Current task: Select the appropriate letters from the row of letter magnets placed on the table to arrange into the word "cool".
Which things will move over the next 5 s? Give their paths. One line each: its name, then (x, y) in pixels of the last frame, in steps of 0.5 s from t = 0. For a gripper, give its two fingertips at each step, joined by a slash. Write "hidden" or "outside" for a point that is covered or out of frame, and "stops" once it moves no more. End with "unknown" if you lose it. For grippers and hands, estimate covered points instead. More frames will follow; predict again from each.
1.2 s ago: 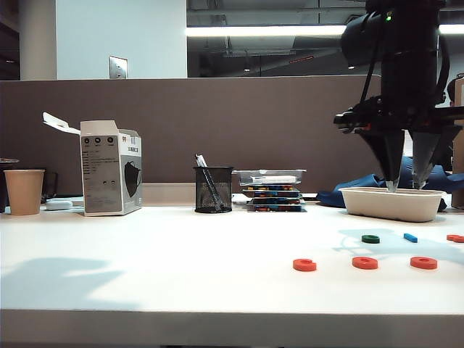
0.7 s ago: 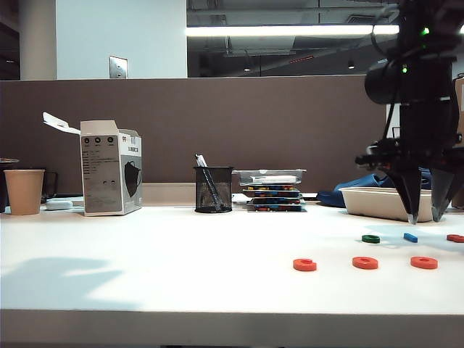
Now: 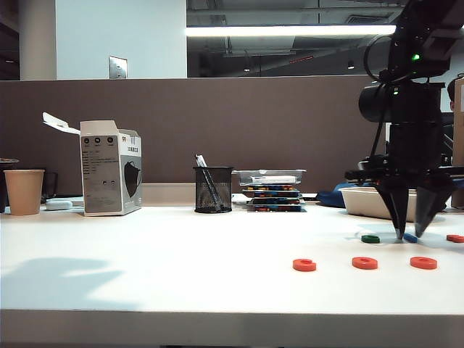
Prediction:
blue letter l magnet: (410, 237) (417, 230) (440, 173) hidden hidden hidden hidden hidden hidden hidden hidden
robot's right gripper: (401, 237)/(421, 236) (416, 241)/(422, 240) (431, 172)/(437, 172) (463, 236)/outside outside outside (444, 226)/outside (448, 94)/(452, 94) outside stops

